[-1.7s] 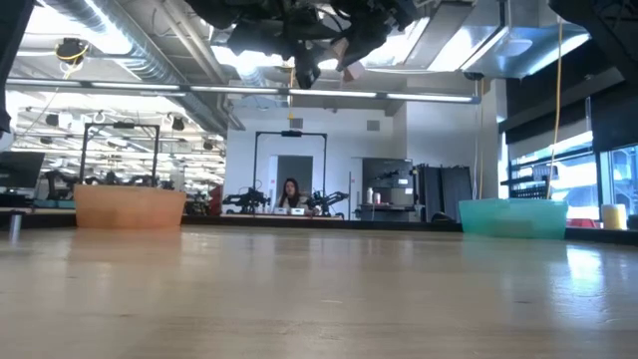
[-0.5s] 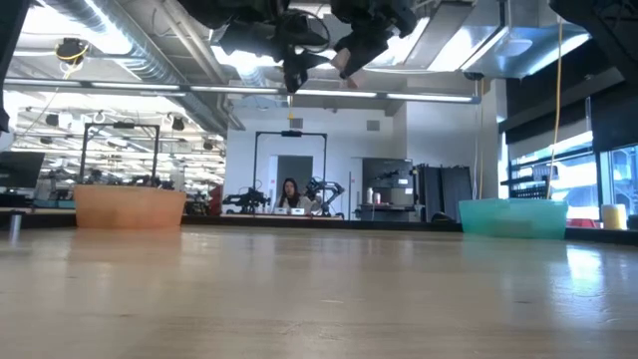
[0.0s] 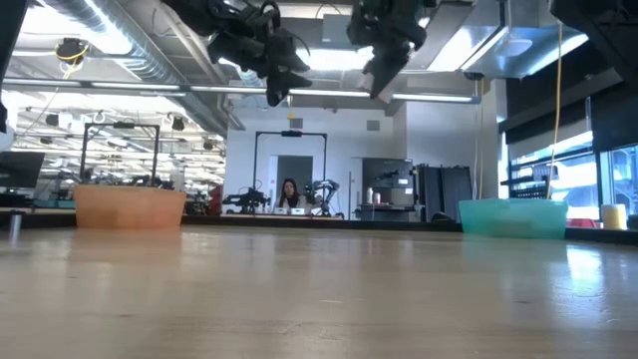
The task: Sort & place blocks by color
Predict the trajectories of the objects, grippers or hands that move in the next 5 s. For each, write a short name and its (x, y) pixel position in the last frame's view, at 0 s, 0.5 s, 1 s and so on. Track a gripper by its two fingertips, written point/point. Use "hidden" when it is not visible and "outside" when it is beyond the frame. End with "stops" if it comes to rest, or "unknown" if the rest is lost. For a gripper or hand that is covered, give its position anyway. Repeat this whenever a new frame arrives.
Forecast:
pinkish wooden block: (382, 86) (422, 127) (463, 168) (495, 201) hidden hidden hidden hidden hidden hidden hidden
robot's left gripper: (314, 78)/(313, 64) (304, 84)/(304, 74) (300, 69)/(301, 59) (297, 73)/(298, 64) (295, 76)/(296, 67) (287, 81)/(288, 71) (294, 33)/(294, 21) (249, 1)/(249, 1) outside outside outside
robot's right gripper: (373, 96)/(371, 97) (425, 159)/(425, 160) (481, 186)/(483, 186) (494, 213)/(499, 212) (492, 190)/(498, 190) (453, 110)/(457, 115) (434, 32)/(433, 41) outside outside outside outside

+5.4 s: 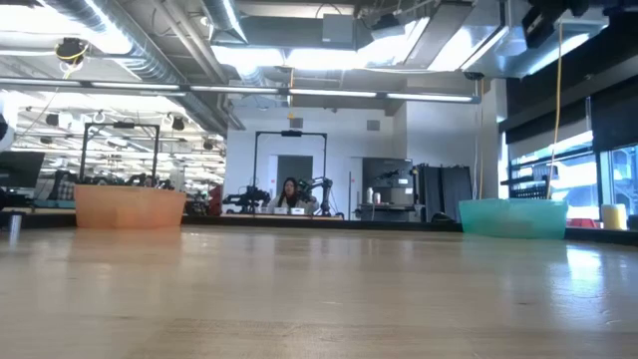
robot's left gripper: outside outside outside (161, 33)/(161, 33) (170, 76)/(170, 76) (170, 87)/(170, 87) stops
robot's right gripper: outside (491, 8)/(491, 8) (488, 41)/(488, 41) (487, 76)/(487, 76) (489, 76)/(489, 76) (488, 91)/(488, 91) stops

